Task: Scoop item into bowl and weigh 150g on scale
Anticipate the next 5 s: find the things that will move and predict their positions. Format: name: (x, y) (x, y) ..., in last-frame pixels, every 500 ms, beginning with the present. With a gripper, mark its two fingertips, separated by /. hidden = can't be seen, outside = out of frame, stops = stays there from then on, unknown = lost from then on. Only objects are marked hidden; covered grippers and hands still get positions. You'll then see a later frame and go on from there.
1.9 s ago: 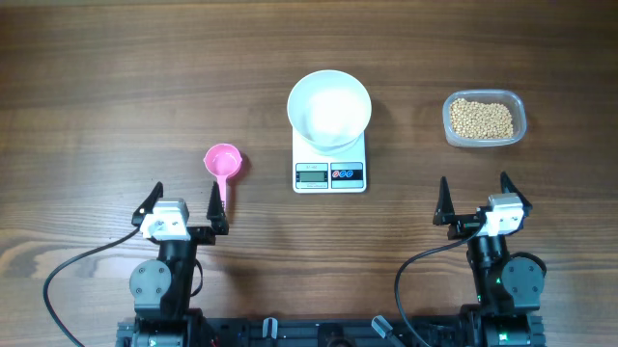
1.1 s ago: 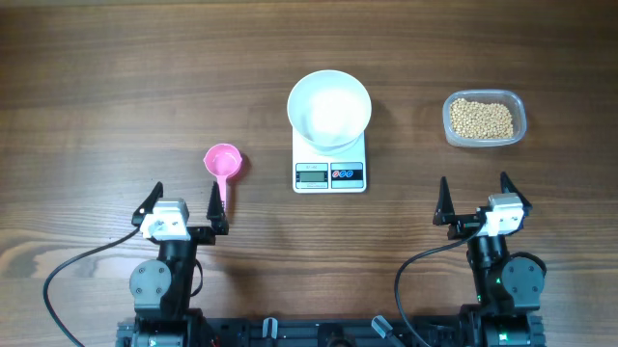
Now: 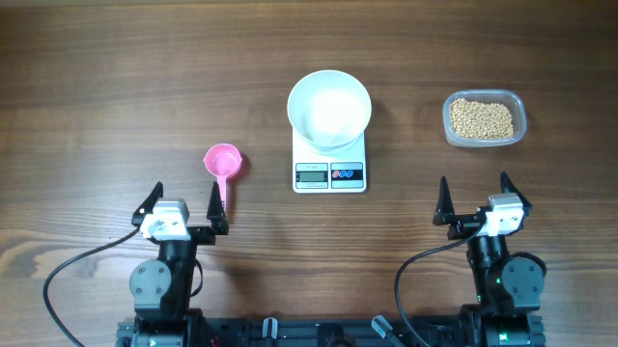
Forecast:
pink measuring scoop: (222, 172) (222, 172) (222, 172) (222, 172) (222, 172) (223, 172) (223, 172) (223, 172) (220, 173) (228, 167) (230, 129)
robot's left gripper: (162, 184)/(214, 184) (176, 179)/(227, 186) (147, 169)/(207, 182) (152, 158)/(208, 162) (172, 182)/(214, 158) (195, 188)/(231, 173) (207, 201)/(235, 187) (219, 197)/(237, 186) (223, 194)/(233, 188) (238, 193)/(238, 193) (254, 147)/(254, 147)

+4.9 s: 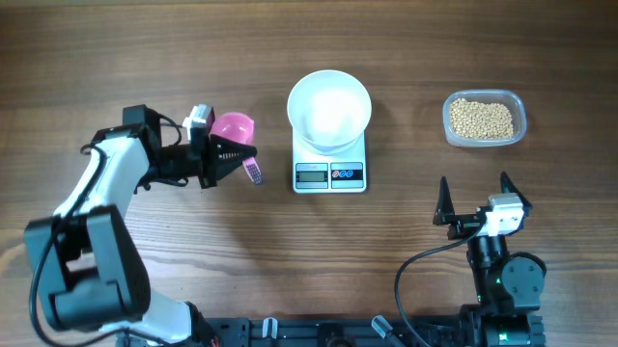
pink measuring scoop: (236, 139) (205, 91) (223, 69) (257, 63) (277, 59) (286, 58) (291, 59) (296, 61) (301, 64) stops
robot's left gripper: (256, 151)/(256, 151) (240, 124)/(240, 124) (262, 78)/(262, 78) (283, 75)/(283, 75) (313, 64)/(313, 64) (318, 65)/(318, 65) (321, 64)/(321, 64) (321, 64)/(321, 64) (332, 69)/(332, 69) stops
robot's right gripper: (444, 178)/(499, 173) (424, 197)/(461, 168) (474, 159)/(493, 145) (410, 99)/(413, 99) (343, 86)/(335, 113) (343, 74)/(332, 101) (330, 81)/(324, 96) (332, 76)/(328, 89) (331, 78)/(328, 88) stops

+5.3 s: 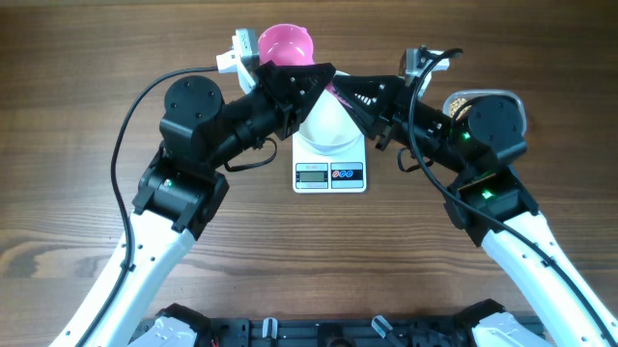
pink measuring scoop: (302, 64) (302, 64) (303, 65) (330, 59) (421, 62) (474, 79) (491, 96) (507, 114) hidden hidden hidden
robot's left gripper: (332, 69)/(332, 69) (332, 69)/(332, 69) (331, 72)/(333, 66) (325, 89)/(336, 59) (316, 103)/(339, 90) (247, 120)/(280, 111) (235, 126)/(262, 119) (300, 163)/(300, 163) (326, 177)/(326, 177) (332, 174)/(332, 174) (325, 177)/(325, 177)
robot's right gripper: (335, 81)/(334, 85) (333, 85)/(332, 88) (332, 86)/(332, 87) (347, 79)/(347, 80) (425, 74)/(425, 74) (504, 139)/(504, 139) (509, 146)/(510, 146) (506, 126)/(506, 126) (495, 124)/(496, 124) stops

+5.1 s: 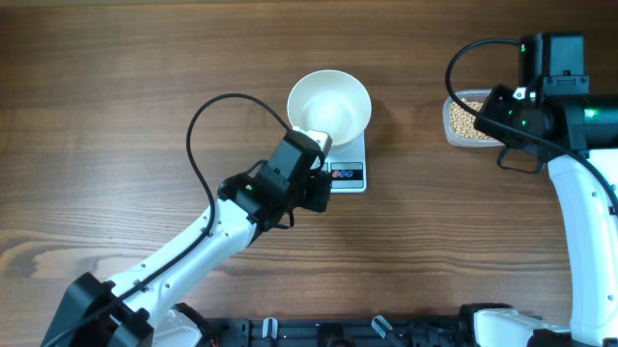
robot's left gripper: (326, 181)/(326, 181) (335, 167)/(335, 167) (341, 172)/(341, 172) (339, 166)/(339, 166) (338, 169)/(338, 169) (338, 172)/(338, 172) (338, 171)/(338, 171) (337, 172)/(337, 172) (338, 173)/(338, 173) (338, 173)/(338, 173) (314, 142)/(314, 142)

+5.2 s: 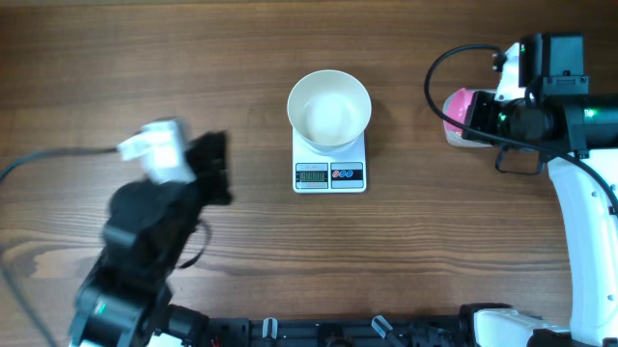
pink measuring scoop: (467, 113) (460, 104) (479, 83) (483, 81) (481, 99) (479, 109) (479, 95) (478, 85) (476, 90) (474, 95) (473, 94)
robot's left gripper: (217, 133)/(227, 132) (105, 194)/(153, 161) (130, 152)/(174, 124) (240, 201)/(274, 190) (178, 143)/(234, 140) (162, 141)/(219, 138) (189, 119)/(244, 118) (283, 178)/(321, 188) (270, 152)/(312, 165) (268, 154)/(311, 165) (269, 159)/(311, 171)
robot's right gripper: (472, 122)/(472, 122) (470, 115)/(470, 114) (486, 91)/(487, 91) (486, 93)/(486, 93) (484, 111)/(485, 111) (484, 118)/(484, 118) (485, 93)/(486, 93) (481, 100)/(481, 100) (478, 110)/(479, 110) stops

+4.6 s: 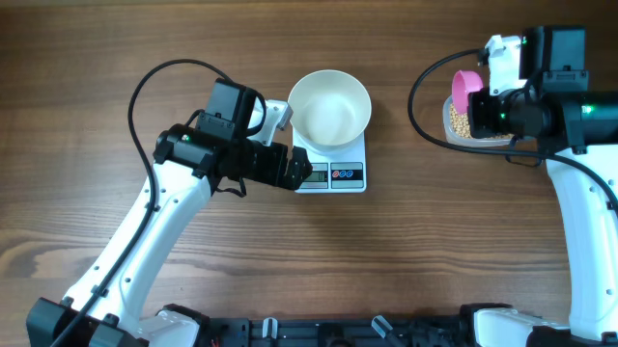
pink measuring scoop: (473, 96) (477, 97) (494, 105) (506, 104) hidden hidden (484, 123) (484, 124) (483, 124) stops
robot's right gripper: (478, 107)/(479, 107) (479, 105)/(479, 105) (510, 113)/(511, 113) (509, 114)/(510, 114) (502, 120)/(503, 120) (485, 129)/(485, 129) (476, 135)/(476, 135) (486, 135)/(486, 135) (486, 141)/(486, 141) stops

